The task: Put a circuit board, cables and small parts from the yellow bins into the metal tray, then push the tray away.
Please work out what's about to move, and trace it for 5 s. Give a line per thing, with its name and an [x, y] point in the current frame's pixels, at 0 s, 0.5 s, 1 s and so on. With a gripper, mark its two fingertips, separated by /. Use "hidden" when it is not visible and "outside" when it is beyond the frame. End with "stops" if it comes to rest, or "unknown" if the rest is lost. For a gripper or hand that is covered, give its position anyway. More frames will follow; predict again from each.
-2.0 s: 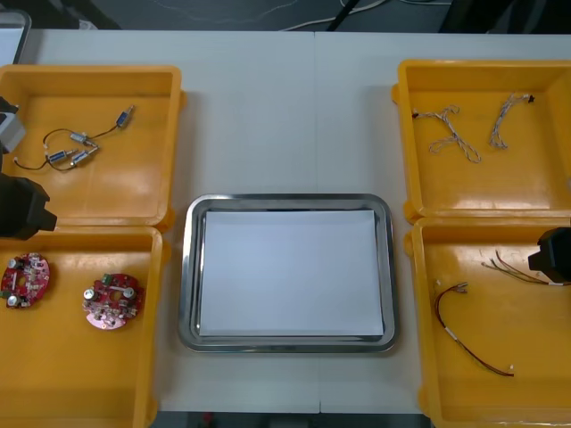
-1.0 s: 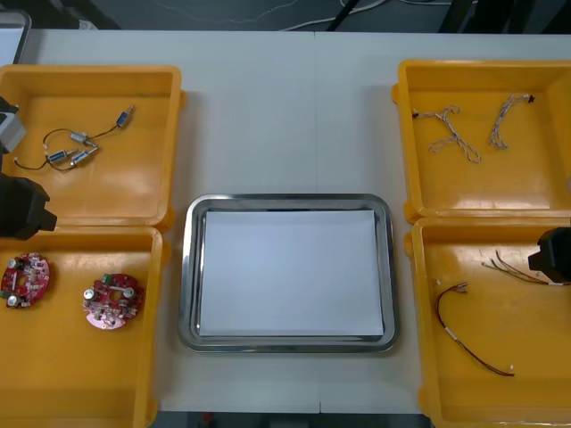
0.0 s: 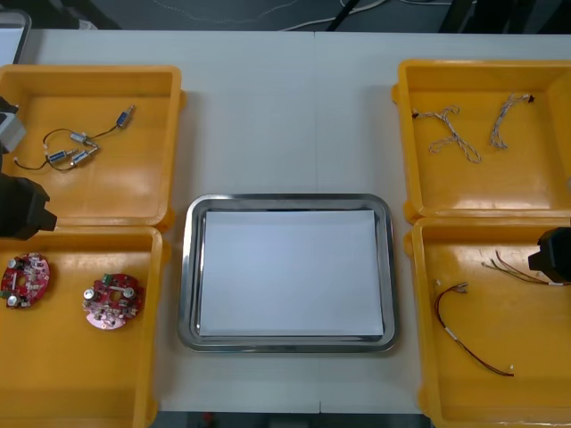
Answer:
robot's left gripper: [51, 225]/[14, 222] [51, 225]/[14, 222] [51, 225]/[14, 222] [50, 240]/[13, 238] [43, 235]/[5, 234] [27, 222]/outside outside outside outside [6, 273]/outside [22, 277]/outside
robot's right gripper: [531, 265]/[566, 267] [531, 265]/[566, 267] [531, 265]/[566, 267] [532, 272]/[567, 274] [517, 302]/[551, 298] [511, 324]/[541, 313] [505, 343]/[533, 331] [485, 357]/[512, 344] [476, 361]/[502, 349] [469, 363]/[495, 349] [468, 364]/[486, 354]

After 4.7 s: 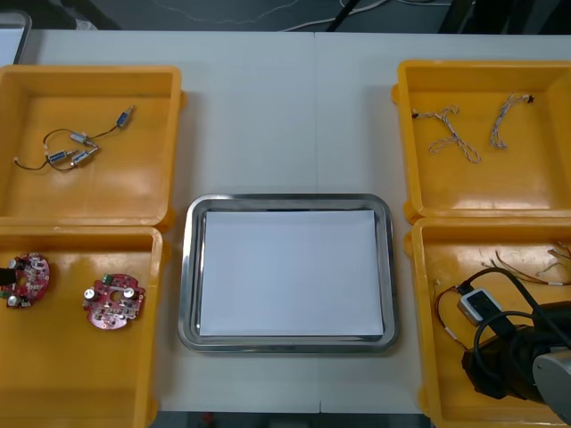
round red circuit board: [25, 280] [25, 280] [25, 280] [25, 280] [25, 280] [25, 280] [25, 280] [24, 279] [24, 278] [23, 277] [25, 292]
red and black cable: [459, 332] [460, 330] [469, 323] [484, 311] [515, 305] [513, 313] stops
robot's left gripper: [13, 277]/outside [23, 275]/outside [14, 285]/outside [11, 288]/outside [18, 295]/outside [21, 302]/outside [22, 299]/outside [23, 293]/outside [23, 291]/[6, 294] [19, 292]/[10, 293] [20, 299]/[11, 300]
robot's right gripper: [466, 365]/[491, 351] [476, 360]/[477, 359] [477, 358]/[477, 357] [501, 339]/[502, 339] [535, 334]/[536, 334] [543, 342]/[543, 342] [525, 343]/[553, 332] [512, 313]/[535, 294] [513, 319]/[534, 300] [502, 321]/[524, 304] [492, 324]/[513, 306]

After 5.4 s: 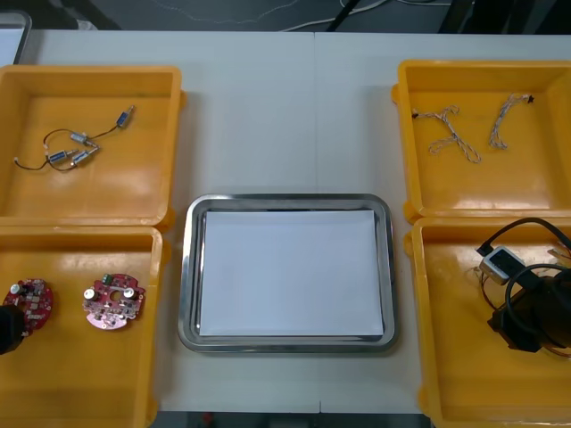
round red circuit board: [28, 307] [54, 318] [62, 329] stops
red and black cable: [512, 315] [512, 315] [512, 317] [530, 318] [547, 319] [566, 310] [567, 279] [522, 261] [491, 274] stops
robot's left gripper: [21, 323]/[11, 324] [49, 334]/[41, 336] [56, 345]/[47, 346] [64, 345]/[38, 350] [55, 349]/[24, 354] [37, 326]/[4, 323] [43, 312]/[18, 292] [34, 329]/[29, 296] [13, 330]/[4, 300] [9, 323]/outside [26, 329]/[16, 302]
robot's right gripper: [492, 324]/[513, 307] [492, 324]/[512, 308] [501, 317]/[502, 316] [500, 313]/[500, 313] [535, 316]/[536, 315] outside [564, 283]/[565, 282] [513, 256]/[513, 255] [482, 268]/[483, 267] [474, 272]/[475, 271] [478, 270]/[479, 269]

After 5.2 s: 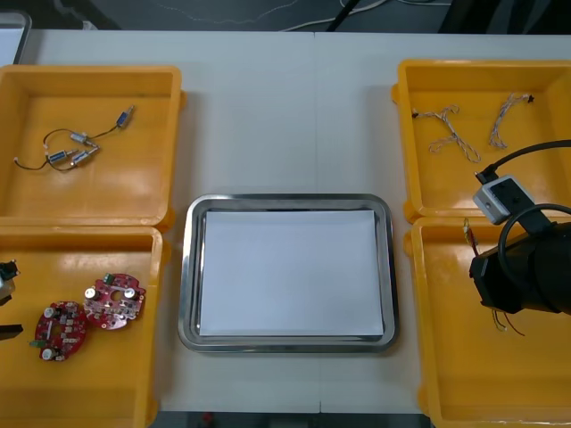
round red circuit board: [61, 331] [61, 331] [61, 331] [61, 331] [61, 331] [61, 331] [61, 331] [61, 331] [61, 331] [59, 322] [62, 319]
robot's left gripper: [20, 329]/[10, 301] outside [26, 341]/[19, 312] [19, 353]/[11, 325] [30, 360]/[22, 332] [27, 363]/[19, 335] [35, 372]/[28, 343] [40, 359]/[33, 331] [37, 352]/[32, 335] [33, 346]/[32, 342] [36, 344]/[36, 343]

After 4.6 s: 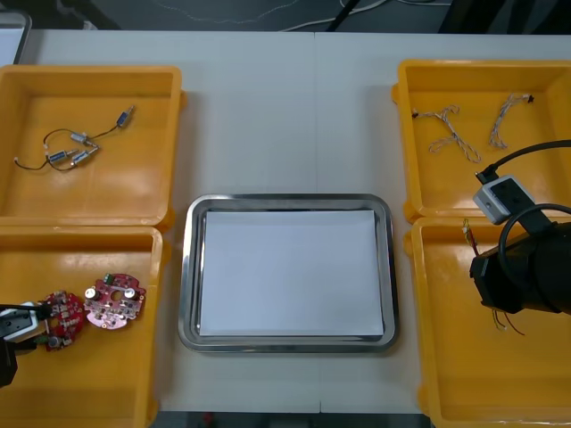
round red circuit board: [59, 320] [63, 318] [31, 305] [17, 294] [20, 264] [11, 237] [35, 213] [77, 215] [115, 224] [151, 234] [182, 249]
robot's left gripper: [33, 345]/[33, 343] [38, 344]/[38, 343] [6, 332]/[6, 331] outside outside outside [29, 246]/[27, 245] [71, 252]/[69, 251] [116, 262]/[114, 261] [152, 268]/[151, 267] [182, 280]/[180, 279]

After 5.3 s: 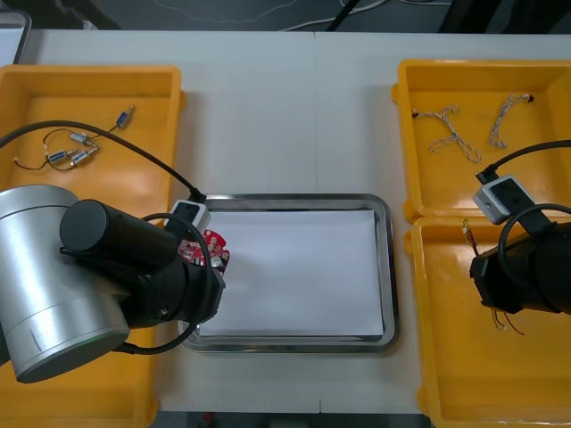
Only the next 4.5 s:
round red circuit board: [200, 258] [220, 275] [231, 285] stops
red and black cable: [488, 277] [488, 277] [488, 277] [488, 277] [488, 277] [488, 277] [488, 277] [488, 277] [474, 276] [426, 276]
robot's left gripper: [199, 291]/[197, 290] [215, 306]/[213, 306] [229, 318]/[227, 318] [229, 318]/[228, 317] [227, 317]/[226, 317] [229, 317]/[226, 316] [240, 323]/[213, 312] [234, 305]/[205, 296] [208, 270]/[177, 266] [166, 218]/[134, 213]
robot's right gripper: [479, 270]/[479, 269] [479, 270]/[479, 269] [479, 270]/[479, 269] [479, 270]/[479, 269] [479, 270]/[479, 269] [479, 270]/[479, 269] [479, 270]/[479, 269] [479, 270]/[479, 269] [469, 269]/[470, 268] [414, 272]/[415, 271]

